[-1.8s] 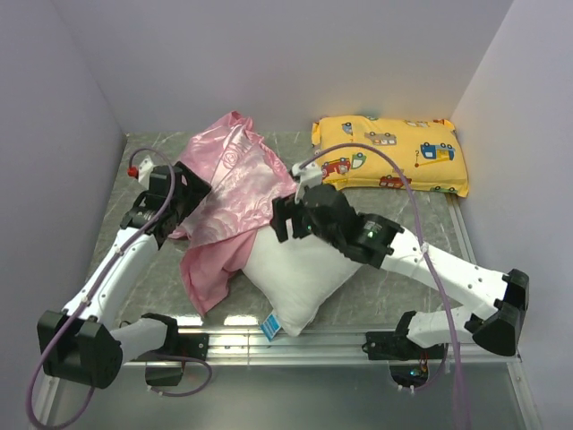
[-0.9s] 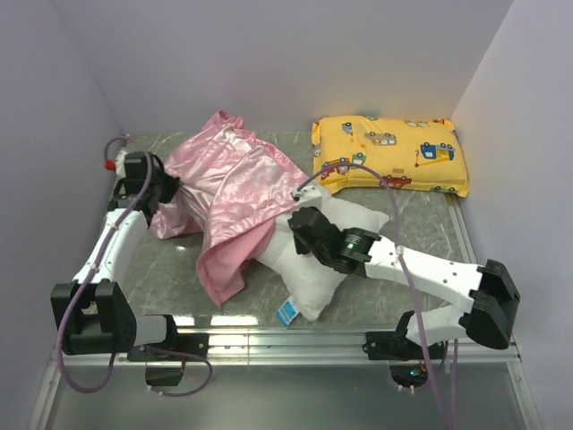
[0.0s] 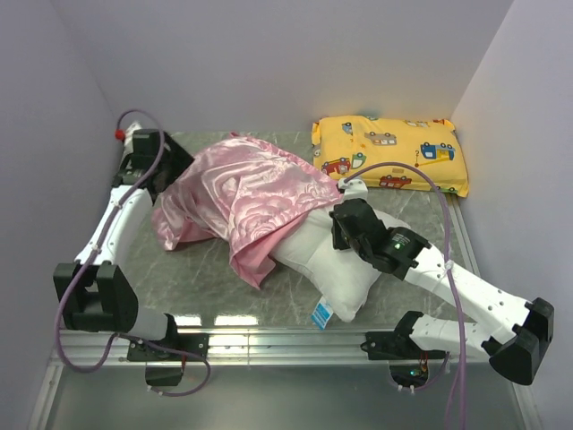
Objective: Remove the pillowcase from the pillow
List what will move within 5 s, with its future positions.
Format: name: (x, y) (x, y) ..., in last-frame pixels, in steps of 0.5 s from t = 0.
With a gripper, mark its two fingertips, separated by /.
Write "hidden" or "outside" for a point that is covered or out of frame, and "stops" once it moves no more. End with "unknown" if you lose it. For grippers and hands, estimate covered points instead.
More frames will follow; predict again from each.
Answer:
pink satin pillowcase: (243, 197) (245, 199) (209, 202) (200, 202) (204, 198) (212, 187) (232, 159) (240, 151) (240, 143) (216, 163) (229, 160)
white pillow: (304, 226) (304, 226) (293, 224) (290, 224) (293, 224) (295, 220) (296, 215) (291, 219) (287, 219) (280, 224) (295, 217)
robot's left gripper: (174, 176)/(191, 159) (243, 188)/(262, 185) (181, 169)/(181, 169) (188, 176)/(188, 176) (195, 173)/(195, 173) (193, 168)/(202, 161) (191, 103)/(216, 94) (232, 197)/(258, 194) (235, 174)/(235, 174) (170, 169)/(170, 169) (206, 175)/(206, 175)
robot's right gripper: (335, 229)/(335, 229) (333, 230)/(333, 230) (329, 228)/(329, 228) (308, 230)/(332, 221) (257, 264)/(277, 239) (273, 237)/(273, 237) (300, 185)/(300, 185) (295, 197)/(295, 197) (296, 196)/(296, 196) (306, 198)/(306, 198) (303, 173)/(329, 169)

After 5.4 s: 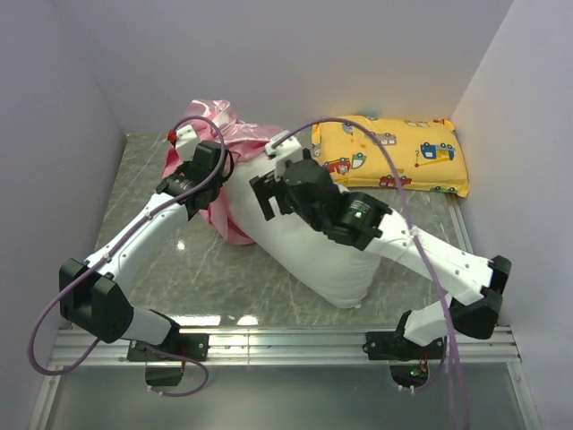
pink satin pillowcase: (227, 162) (239, 164) (225, 192) (219, 207) (240, 185) (245, 177) (240, 181) (240, 181) (243, 181) (241, 188) (222, 235)
white pillow: (295, 219) (303, 220) (306, 239) (310, 251) (314, 243) (313, 243) (315, 250) (315, 251) (318, 252) (319, 248) (316, 229)
robot's left gripper: (211, 176)/(211, 176) (201, 162)/(201, 162) (188, 161)/(188, 161) (194, 180)/(210, 166) (190, 180)/(216, 166) (203, 205)/(204, 204) (163, 204)/(163, 204) (176, 202)/(176, 202) (178, 201)/(178, 201) (173, 183)/(173, 183) (178, 197)/(178, 197)
robot's right gripper: (260, 194)/(290, 177) (270, 208)/(271, 207) (285, 209)/(285, 209) (302, 214)/(302, 214) (301, 206)/(301, 206) (299, 205)/(299, 205) (317, 207)/(317, 207) (291, 218)/(312, 207) (260, 254)/(279, 231) (285, 228)/(285, 228) (336, 197)/(336, 197)

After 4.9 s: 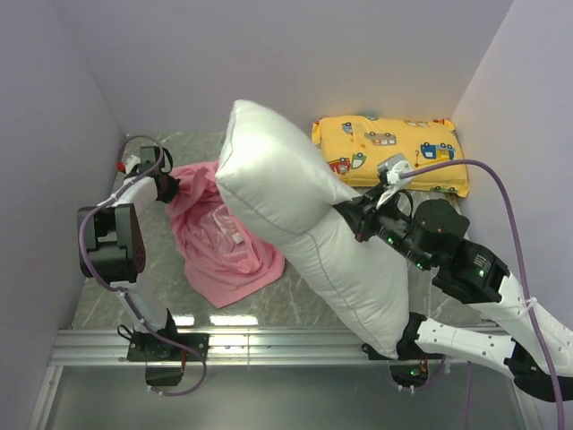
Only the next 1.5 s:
white pillow: (318, 228) (304, 234) (293, 238) (287, 241)
robot's left gripper: (176, 193)/(176, 193) (188, 202)/(192, 196) (172, 193)/(189, 178) (165, 188)/(188, 176)
robot's right gripper: (333, 200)/(333, 200) (298, 182)/(298, 182) (247, 193)/(260, 189) (278, 178)/(305, 171)

